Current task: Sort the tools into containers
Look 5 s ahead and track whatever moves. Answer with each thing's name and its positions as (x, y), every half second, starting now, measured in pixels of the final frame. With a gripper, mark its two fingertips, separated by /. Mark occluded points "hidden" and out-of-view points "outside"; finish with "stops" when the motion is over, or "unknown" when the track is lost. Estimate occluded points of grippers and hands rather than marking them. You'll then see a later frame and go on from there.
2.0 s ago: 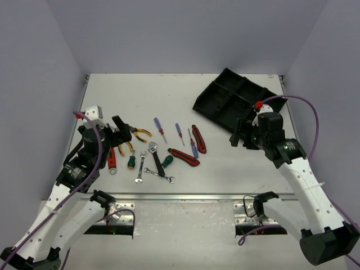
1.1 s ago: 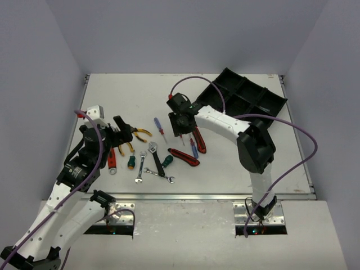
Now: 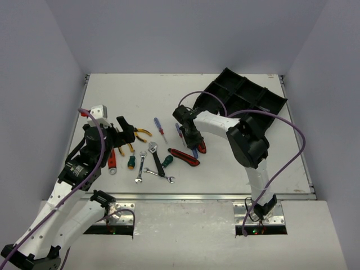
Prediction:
long blue-handled screwdriver: (193, 145) (190, 128) (231, 71) (229, 71) hidden (227, 81) (227, 81) (227, 81) (227, 81) hidden (227, 81)
small blue-handled screwdriver: (179, 133) (179, 133) (179, 133) (179, 133) (179, 133) (179, 133) (180, 133) (184, 124) (195, 105) hidden (226, 82)
robot's left gripper: (111, 129)/(132, 127) (111, 129)/(132, 127) (111, 129)/(133, 126) (114, 130)/(135, 127) (115, 129)/(136, 128) (113, 129)/(135, 127) (113, 129)/(135, 127) (114, 129)/(135, 128) (116, 129)/(137, 128) stops
robot's right gripper: (192, 148)/(195, 147) (192, 142)/(193, 142) (230, 70)/(232, 71) (229, 70)/(231, 70) (223, 72)/(238, 73) (177, 87)/(185, 85) (179, 132)/(184, 130) (180, 131)/(181, 131) (224, 70)/(224, 70) (228, 75)/(228, 75) (227, 74)/(238, 75)

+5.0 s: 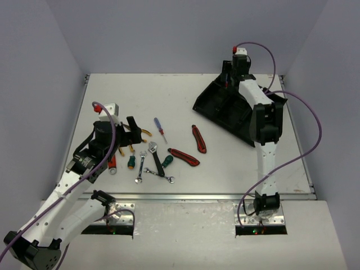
medium blue-handled screwdriver: (160, 129) (160, 129) (160, 129) (164, 125) (196, 97) (235, 79) (230, 83) hidden (231, 85) stops
robot's left gripper: (118, 130)/(139, 129) (109, 129)/(130, 126) (109, 129)/(130, 126) (109, 128)/(130, 126) (109, 128)/(131, 126) (112, 129)/(133, 127) (114, 129)/(135, 127) (109, 129)/(131, 126) (98, 133)/(119, 125) (117, 137)/(137, 132) (124, 163)/(139, 156)
robot's right gripper: (225, 75)/(239, 76) (168, 89)/(185, 85) (156, 132)/(163, 128) (162, 129)/(163, 128) (213, 77)/(214, 77) (232, 82)/(234, 82) (226, 76)/(241, 78) (203, 71)/(223, 70) (177, 138)/(196, 135) (174, 148)/(193, 145) (191, 148)/(211, 145)

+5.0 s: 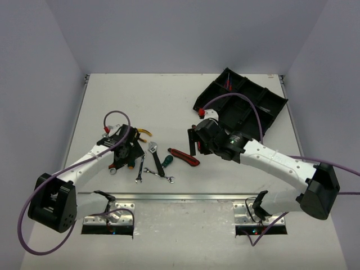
stubby green screwdriver with orange cap: (132, 161) (133, 161) (136, 159) (156, 145) (161, 144) (160, 145) (161, 145) (195, 114) (239, 83) (251, 92) hidden
robot's left gripper: (124, 163)/(139, 156) (127, 168)/(136, 163) (134, 164)/(139, 162) (155, 151)/(158, 151) (161, 149)/(163, 152) (161, 151)/(163, 153) (153, 143)/(162, 150) (133, 134)/(149, 134) (127, 135)/(145, 135) (130, 136)/(148, 137) (138, 139)/(155, 138)
robot's right gripper: (191, 148)/(211, 145) (191, 150)/(211, 146) (188, 150)/(207, 146) (165, 152)/(180, 149) (157, 149)/(162, 147) (157, 148)/(159, 147) (159, 147)/(161, 146) (196, 112)/(199, 112) (244, 74)/(248, 76) (250, 83)/(257, 86) (243, 75)/(255, 81)

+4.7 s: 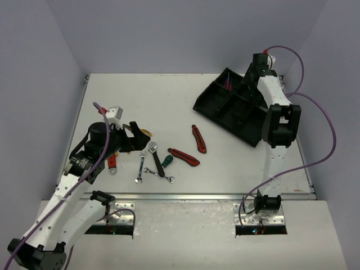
stubby green screwdriver: (166, 162) (166, 162) (166, 162) (167, 163) (169, 163) (179, 156) (190, 147) (196, 137) (223, 110) (249, 93) (253, 94)
robot's left gripper: (131, 137)/(149, 138) (152, 144)/(169, 145) (166, 153)/(174, 155) (169, 157)/(174, 159) (170, 157)/(175, 158) (176, 147)/(180, 148) (183, 133)/(187, 133) (191, 136)/(195, 135) (142, 118)/(161, 115) (116, 136)/(139, 135) (118, 138)/(141, 137)
robot's right gripper: (248, 83)/(258, 88) (219, 88)/(237, 93) (216, 123)/(233, 126) (215, 125)/(231, 127) (213, 125)/(229, 128) (209, 128)/(223, 129) (198, 150)/(205, 141) (188, 149)/(189, 146) (222, 107)/(227, 107) (249, 90)/(253, 91) (246, 79)/(264, 85)

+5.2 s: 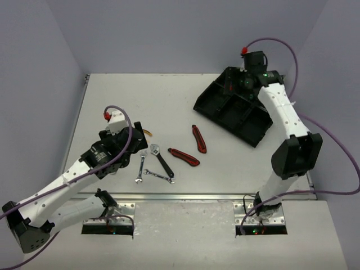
silver open-ended wrench: (141, 167) (141, 167) (141, 167) (141, 167) (141, 167) (145, 165) (143, 170) (144, 164) (149, 155) (155, 153) (208, 118)
robot's left gripper: (118, 141)/(140, 137) (105, 148)/(121, 136) (130, 152)/(148, 148) (136, 162)/(151, 160) (136, 165)/(145, 164) (145, 163)/(145, 163) (143, 165)/(143, 165) (143, 162)/(144, 162) (147, 149)/(148, 148) (147, 146)/(152, 144) (120, 129)/(140, 124)
robot's right gripper: (227, 91)/(246, 93) (210, 132)/(227, 132) (209, 135)/(226, 134) (206, 137)/(221, 136) (205, 138)/(219, 137) (205, 140)/(219, 137) (200, 143)/(211, 139) (169, 163)/(178, 156) (152, 164)/(159, 160) (150, 159)/(150, 159) (210, 118)/(210, 118)

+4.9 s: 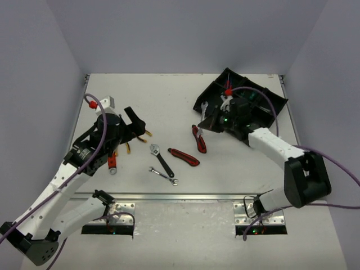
silver open-ended wrench: (202, 119) (246, 110) (270, 108) (268, 110) hidden hidden (267, 110) stops
silver open-ended wrench: (164, 175) (164, 175) (164, 175) (164, 175) (164, 175) (164, 175) (164, 175) (161, 176) (157, 176) (164, 163) (169, 156)
robot's left gripper: (123, 129)/(143, 123) (115, 138)/(136, 135) (119, 136)/(140, 135) (121, 137)/(142, 135) (137, 156)/(156, 151) (145, 172)/(161, 162) (149, 175)/(159, 169) (160, 175)/(163, 173) (155, 177)/(156, 177) (161, 158)/(161, 158) (172, 150)/(172, 150)
robot's right gripper: (199, 126)/(199, 126) (267, 99)/(267, 99) (268, 111)/(271, 112) (263, 99)/(278, 108) (214, 118)/(234, 118) (215, 138)/(233, 139) (218, 141)/(236, 141) (219, 142)/(237, 142) (212, 144)/(229, 142) (183, 166)/(191, 161) (169, 164)/(170, 163)

